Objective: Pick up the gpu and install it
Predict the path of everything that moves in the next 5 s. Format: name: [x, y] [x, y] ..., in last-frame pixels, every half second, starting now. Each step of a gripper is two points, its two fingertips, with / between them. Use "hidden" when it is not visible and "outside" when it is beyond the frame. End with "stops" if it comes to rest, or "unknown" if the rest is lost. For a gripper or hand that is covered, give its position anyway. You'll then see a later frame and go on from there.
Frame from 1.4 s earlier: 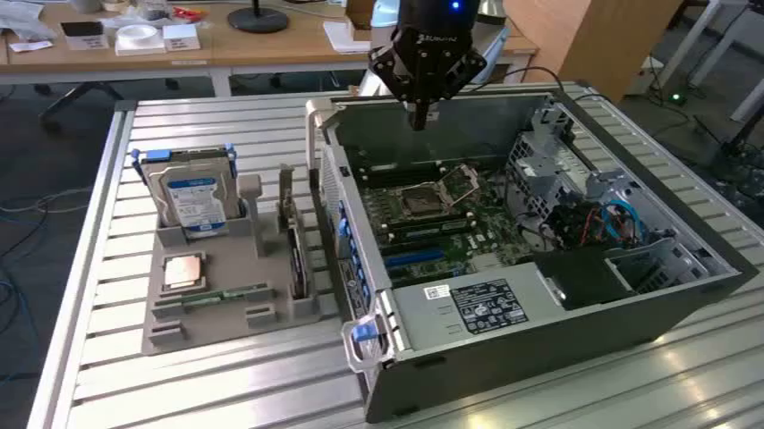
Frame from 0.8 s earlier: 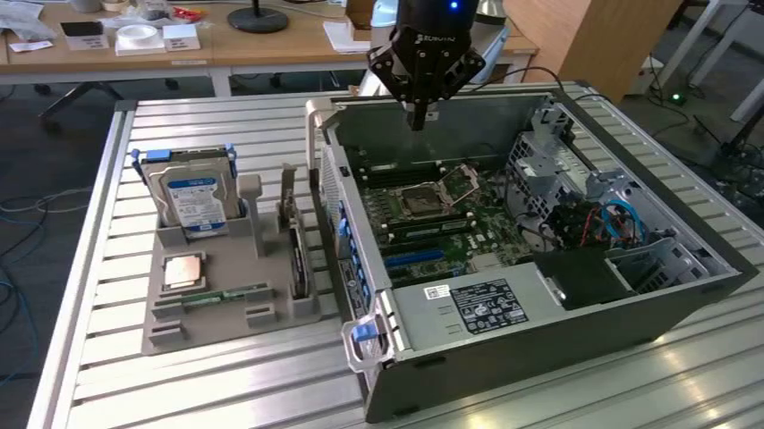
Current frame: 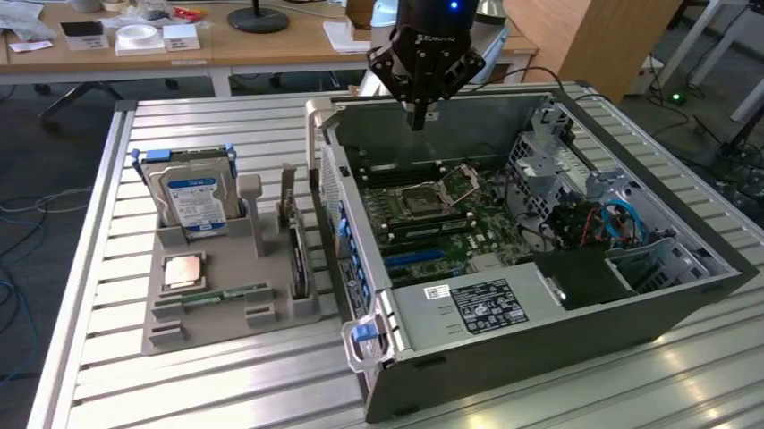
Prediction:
gripper: [346, 127]/[345, 128] [343, 128]/[342, 128] [337, 129]/[336, 129] [328, 130]/[328, 130] [319, 132]/[319, 132] [308, 134]/[308, 134] [296, 136]/[295, 136] [282, 138]/[282, 139] [270, 141]/[269, 141] [258, 143]/[257, 143] [243, 145]/[242, 145]

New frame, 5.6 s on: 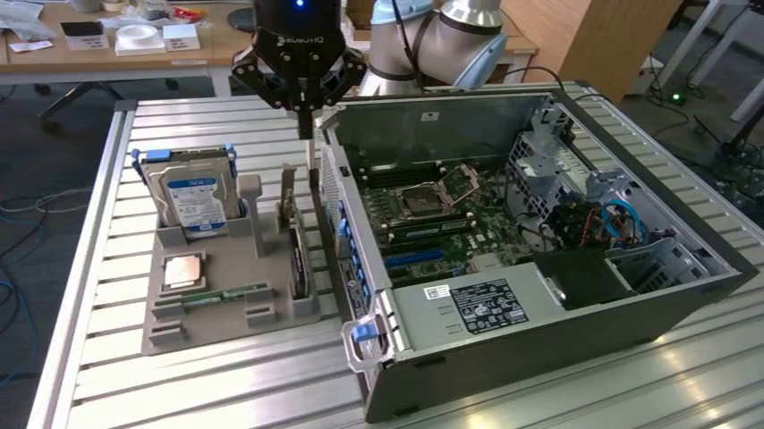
gripper: [227, 148]/[227, 148] [217, 150]/[217, 150] [208, 152]/[208, 152] [208, 152]/[207, 152] [208, 152]/[207, 152] [208, 152]/[207, 152] [209, 157]/[209, 157] stops

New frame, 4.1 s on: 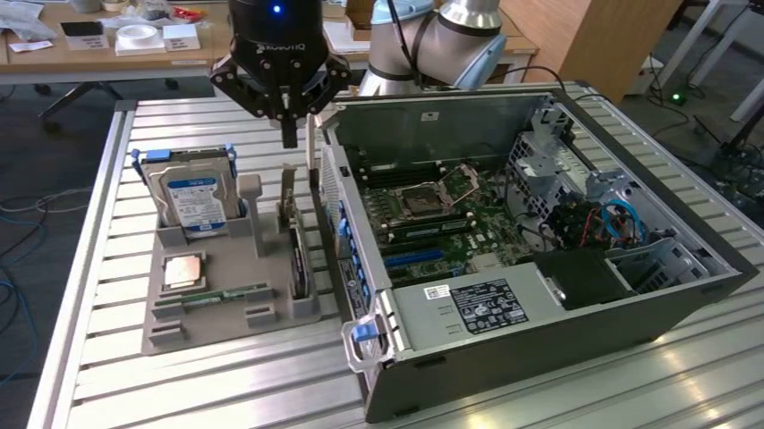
gripper: [210, 160]/[210, 160] [210, 162]/[210, 162] [211, 162]/[210, 162] [211, 162]/[210, 162] [211, 162]/[210, 162] [212, 166]/[211, 166] [213, 171]/[212, 171] [213, 175]/[212, 175] [211, 178]/[211, 178] [211, 182]/[210, 182] [210, 186]/[209, 186]

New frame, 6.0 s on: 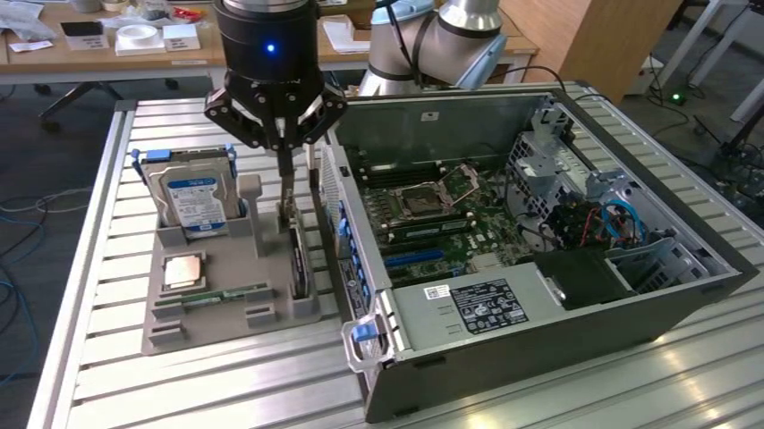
gripper: [209, 190]/[208, 190] [210, 194]/[209, 194] [210, 194]/[210, 194] [210, 194]/[210, 194] [210, 194]/[210, 194] [213, 193]/[206, 194] [223, 191]/[196, 196] [226, 192]/[193, 198] [227, 198]/[195, 203] [227, 204]/[195, 209] [228, 209]/[196, 215]

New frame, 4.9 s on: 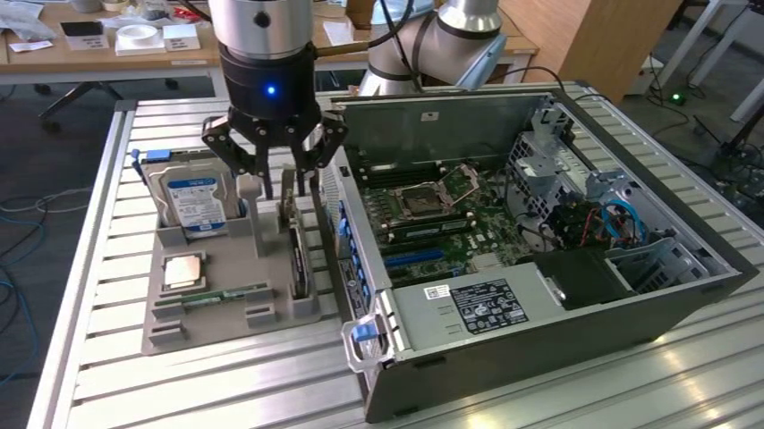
gripper: [228, 208]/[196, 214] [228, 213]/[197, 219] [228, 219]/[198, 225] [228, 224]/[198, 230] [230, 230]/[200, 236] [231, 236]/[202, 242] [232, 240]/[204, 246] [233, 241]/[204, 247] [234, 244]/[206, 250] stops

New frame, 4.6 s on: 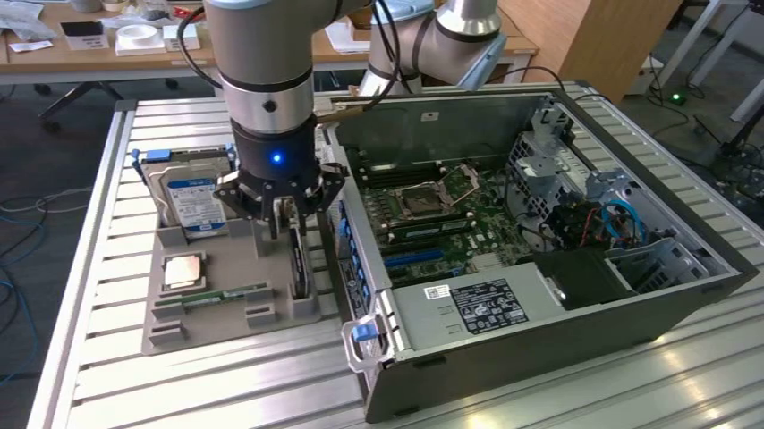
gripper: [236, 246]/[208, 252] [240, 247]/[212, 253] [240, 250]/[213, 256] [241, 254]/[214, 259] [242, 255]/[215, 261] [242, 258]/[215, 264] stops

